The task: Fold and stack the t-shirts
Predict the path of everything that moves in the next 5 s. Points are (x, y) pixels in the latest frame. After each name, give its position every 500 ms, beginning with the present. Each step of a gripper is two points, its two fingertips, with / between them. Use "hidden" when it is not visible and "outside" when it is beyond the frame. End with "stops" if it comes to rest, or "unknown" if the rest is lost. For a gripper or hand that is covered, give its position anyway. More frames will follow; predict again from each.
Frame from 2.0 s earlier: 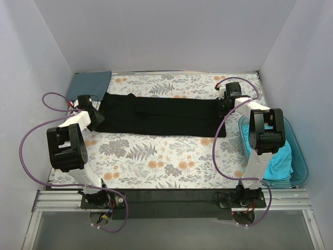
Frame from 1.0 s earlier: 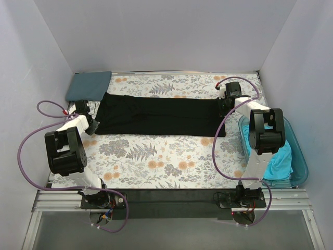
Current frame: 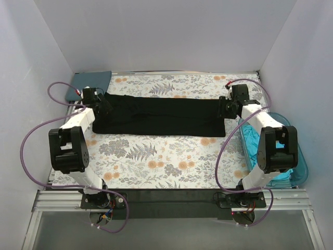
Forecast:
robot's left gripper: (105, 118)/(108, 108) (111, 116)/(114, 108) (111, 114)/(113, 111) (111, 117)/(113, 113) (112, 112)/(112, 112) (108, 111)/(108, 111) (108, 114)/(110, 110) (118, 107)/(121, 98) (130, 107)/(132, 98) (132, 110)/(134, 103) (135, 109)/(136, 107)
robot's right gripper: (217, 115)/(223, 116) (215, 124)/(220, 125) (213, 129)/(219, 130) (213, 131)/(219, 132) (214, 131)/(219, 132) (214, 131)/(219, 132) (215, 130)/(221, 131) (214, 120)/(220, 121) (214, 118)/(219, 118) stops

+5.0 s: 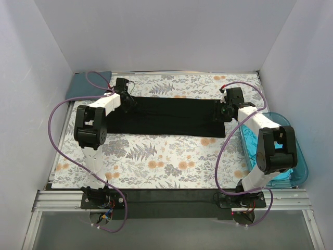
black t-shirt: (160, 116) (160, 116) (160, 116) (160, 116) (160, 116) (159, 118) (157, 129) (158, 139) stops
robot's left gripper: (136, 108)/(136, 108) (133, 103)/(133, 103) (130, 103)/(130, 103) (129, 104)/(129, 102) (114, 108)/(115, 98) (103, 125)/(103, 121) (96, 143)/(95, 137) (94, 148)/(92, 135) (103, 141)/(106, 127) (108, 144)/(111, 131) (120, 139)/(122, 128)
robot's right gripper: (212, 119)/(218, 120) (213, 123)/(219, 123) (215, 127)/(221, 127) (216, 126)/(222, 127) (214, 121)/(220, 122) (213, 130)/(218, 130) (215, 141)/(221, 142) (220, 141)/(226, 141) (210, 132)/(215, 131) (193, 132)/(197, 130) (184, 134)/(189, 131)

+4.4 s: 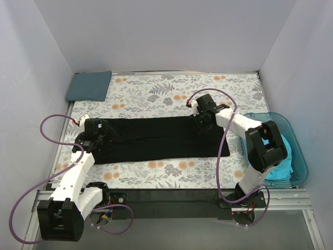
robot's left gripper: (107, 144)/(110, 131) (118, 139)/(120, 129) (125, 139)/(127, 129) (129, 136)/(131, 130) (135, 127)/(135, 122) (142, 122)/(142, 122) (140, 128)/(143, 117) (118, 123)/(119, 109) (116, 127)/(117, 115) (116, 128)/(117, 116) (118, 124)/(118, 112)
robot's right gripper: (197, 133)/(201, 130) (183, 134)/(188, 131) (192, 136)/(198, 134) (196, 137)/(202, 134) (196, 137)/(202, 134) (197, 138)/(202, 136) (188, 139)/(194, 137) (159, 132)/(164, 128) (141, 130)/(145, 124) (138, 127)/(140, 123) (142, 122)/(142, 122)

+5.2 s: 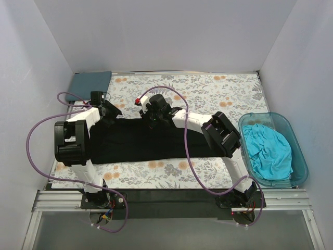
robot's left gripper: (119, 121)/(119, 113) (119, 116)/(119, 116) (115, 118)/(115, 118) (111, 127)/(111, 127) (110, 139)/(110, 139) (107, 143)/(107, 140) (106, 135)/(106, 132) (110, 144)/(110, 143) stops
robot's right gripper: (142, 123)/(142, 123) (142, 123)/(142, 123) (142, 125)/(142, 125) (141, 130)/(141, 130) (141, 139)/(142, 138) (144, 146)/(145, 141) (138, 137)/(139, 133) (139, 145)/(141, 142) (143, 133)/(145, 130) (141, 138)/(143, 136) (144, 134)/(144, 134)

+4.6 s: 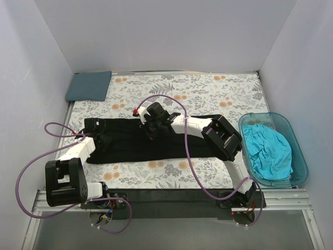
black t-shirt: (158, 139) (158, 139) (158, 139) (158, 139) (161, 139) (169, 137) (176, 136) (176, 136) (176, 136) (170, 131) (167, 128)
robot's left gripper: (110, 144)/(110, 142) (110, 144)/(110, 142) (109, 144)/(108, 138) (114, 141)/(113, 132) (124, 141)/(124, 134) (139, 117)/(140, 109) (158, 99)/(162, 91) (147, 93)/(149, 88) (146, 108)/(147, 105) (147, 98)/(150, 93) (141, 96)/(148, 84)
robot's right gripper: (142, 137)/(142, 137) (145, 135)/(145, 135) (149, 134)/(151, 131) (176, 139)/(181, 135) (189, 150)/(194, 146) (185, 164)/(190, 160) (167, 163)/(171, 159) (173, 158)/(177, 154) (173, 166)/(177, 163) (159, 162)/(163, 159) (160, 146)/(166, 142)

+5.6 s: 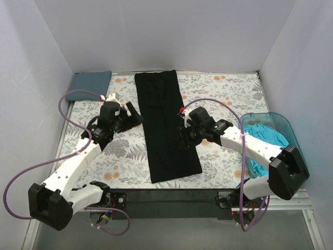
robot's left gripper: (135, 125)/(140, 113) (145, 163)/(150, 155) (149, 170)/(153, 164) (152, 173)/(156, 168) (152, 173)/(153, 171) (152, 173)/(152, 173) (152, 174)/(153, 172) (145, 176)/(149, 171) (149, 178)/(154, 173) (153, 179)/(159, 175) (153, 181)/(159, 176)
robot's right gripper: (179, 147)/(184, 144) (170, 155)/(173, 154) (169, 154)/(170, 154) (168, 154)/(170, 153) (169, 153)/(169, 153) (169, 152)/(169, 152) (170, 152)/(171, 152) (177, 150)/(182, 149) (194, 165)/(201, 163) (197, 168)/(203, 167) (197, 169)/(202, 168)

